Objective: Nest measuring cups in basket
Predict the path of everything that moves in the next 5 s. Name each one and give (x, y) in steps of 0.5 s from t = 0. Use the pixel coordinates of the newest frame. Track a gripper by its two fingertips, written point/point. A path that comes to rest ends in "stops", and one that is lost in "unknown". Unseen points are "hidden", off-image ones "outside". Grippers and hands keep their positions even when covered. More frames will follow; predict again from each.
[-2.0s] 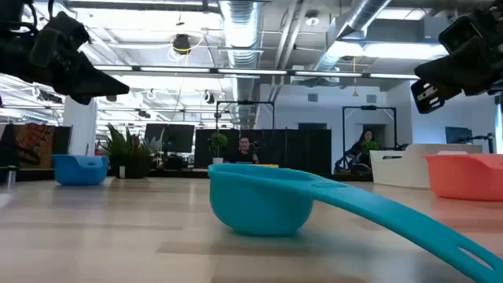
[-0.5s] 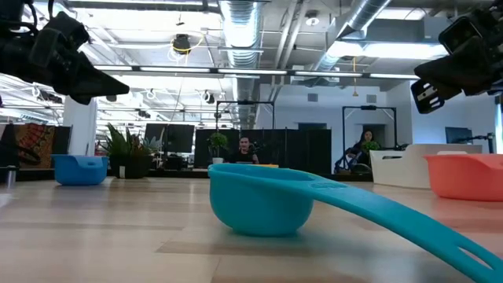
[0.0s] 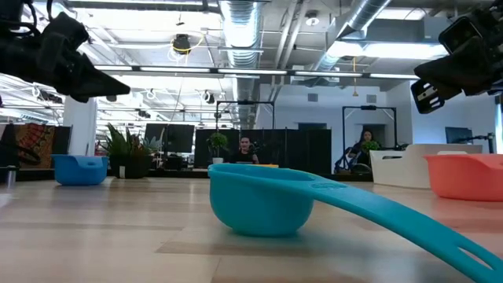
robot's left gripper: (130, 88)/(130, 88) (130, 91)/(130, 91) (128, 93)/(128, 93) (129, 77)/(129, 77) (131, 82)/(133, 79) (143, 89)/(142, 82) (179, 77)/(179, 69) (245, 80)/(252, 73) (297, 101)/(306, 94) (345, 118)/(357, 112) (369, 145)/(383, 139)
robot's right gripper: (423, 75)/(420, 77) (406, 83)/(404, 86) (395, 90)/(393, 92) (383, 98)/(383, 101) (376, 92)/(376, 94) (372, 98)/(373, 102) (351, 60)/(353, 64) (375, 78)/(378, 81) (407, 106)/(408, 107) (435, 101)/(439, 103) (437, 102)/(446, 106)

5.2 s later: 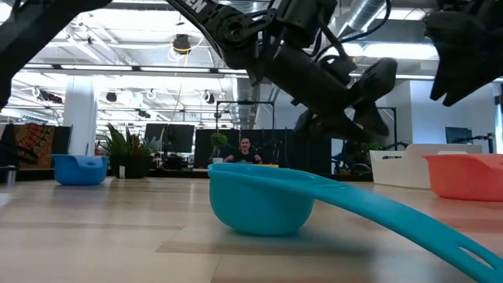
coral measuring cup: (470, 176) (470, 176) (470, 176) (471, 175) (467, 176) (468, 176) (458, 164) (420, 146) (342, 103) (203, 92) (97, 92)
robot's left gripper: (374, 139)/(388, 133) (391, 124)/(403, 115) (422, 136)/(437, 128) (427, 164)/(442, 157) (428, 156)/(443, 149) (428, 161)/(444, 155) (424, 172)/(434, 169) (401, 160)/(401, 160) (350, 108)/(350, 108) (209, 97)/(209, 97) (123, 109)/(123, 109)
robot's right gripper: (429, 99)/(443, 105) (424, 97)/(441, 104) (430, 100)/(447, 107) (432, 101)/(449, 107) (434, 100)/(450, 107) (436, 98)/(452, 106) (436, 97)/(452, 105) (421, 98)/(438, 104) (417, 104)/(435, 109) (397, 101)/(416, 108) (387, 112)/(407, 118)

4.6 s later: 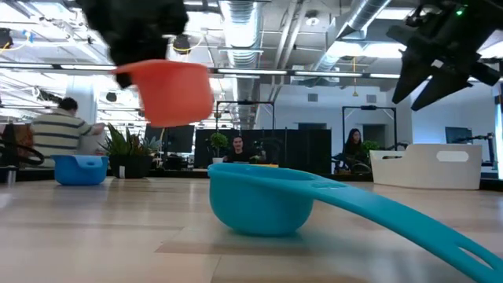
coral measuring cup: (173, 91) (79, 93) (41, 160) (24, 156) (24, 169) (25, 170) (27, 170) (29, 170) stops
robot's left gripper: (185, 102)/(185, 102) (105, 115)/(105, 115) (45, 166)/(45, 166) outside (4, 162)/outside outside outside outside outside outside outside
robot's right gripper: (392, 102)/(412, 109) (387, 112)/(406, 118) (385, 109)/(404, 117) (382, 106)/(402, 115) (381, 107)/(401, 116) (379, 108)/(398, 116) stops

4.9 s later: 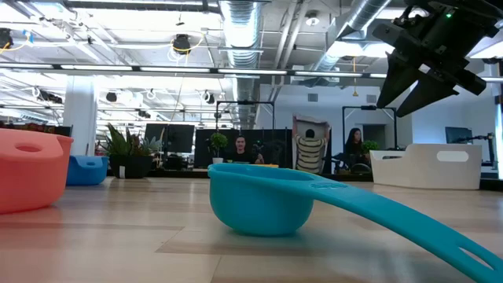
coral measuring cup: (31, 171) (31, 171) (32, 171) (34, 171) (37, 171) (39, 171) (41, 172) (42, 173) (26, 173) (4, 171) (5, 163)
pink measuring cup: hidden hidden hidden hidden (43, 88) (42, 101) (41, 123) (40, 145) hidden hidden (4, 148)
robot's left gripper: outside outside outside outside (10, 69)/(10, 69) outside (82, 64)/(83, 59) (182, 107)/(182, 105) (124, 178)/(122, 177) (54, 156)/(50, 156) (137, 66)/(137, 65)
robot's right gripper: (377, 107)/(396, 115) (377, 107)/(397, 116) (378, 107)/(397, 116) (378, 107)/(396, 115) (384, 103)/(402, 112) (384, 101)/(401, 111) (383, 100)/(400, 110) (391, 88)/(406, 105) (390, 83)/(405, 101) (382, 88)/(399, 104) (382, 89)/(399, 105)

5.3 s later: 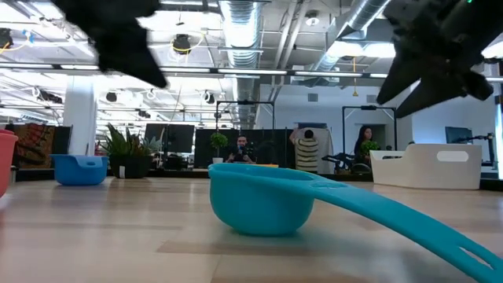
yellow measuring cup: (259, 173) (259, 173) (259, 173) (259, 173) (259, 173) (245, 154) (168, 116) (76, 97) (46, 99) (15, 101) (3, 112)
robot's left gripper: (172, 83)/(172, 83) (230, 108)/(236, 104) (256, 143)/(264, 141) (261, 163)/(267, 163) (255, 173)/(258, 174) (250, 154)/(251, 154) (181, 113)/(181, 113) (76, 103)/(76, 103) outside outside outside
robot's right gripper: (376, 105)/(394, 119) (374, 126)/(394, 137) (377, 132)/(397, 142) (379, 135)/(399, 143) (381, 136)/(401, 144) (379, 137)/(399, 144) (342, 135)/(359, 139) (302, 119)/(317, 127) (299, 121)/(313, 128) (295, 118)/(308, 126) (294, 118)/(308, 126)

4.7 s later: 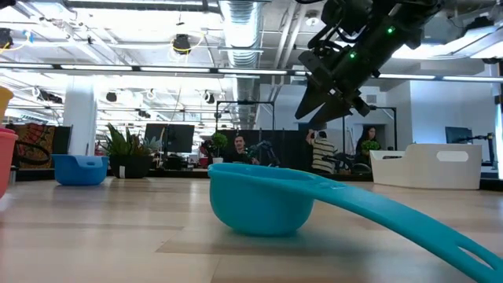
yellow measuring cup: (3, 102) (4, 119) (4, 135) (4, 135) (4, 135) (4, 135) (3, 133) hidden hidden hidden hidden
robot's left gripper: outside outside outside (1, 94)/(19, 91) outside outside outside outside outside outside outside
robot's right gripper: (294, 118)/(308, 126) (294, 117)/(308, 126) (294, 116)/(307, 125) (294, 114)/(307, 123) (297, 117)/(310, 126) (298, 116)/(310, 125) (298, 116)/(310, 125) (297, 116)/(310, 126) (297, 116)/(311, 126) (304, 122)/(317, 130) (304, 122)/(316, 130)

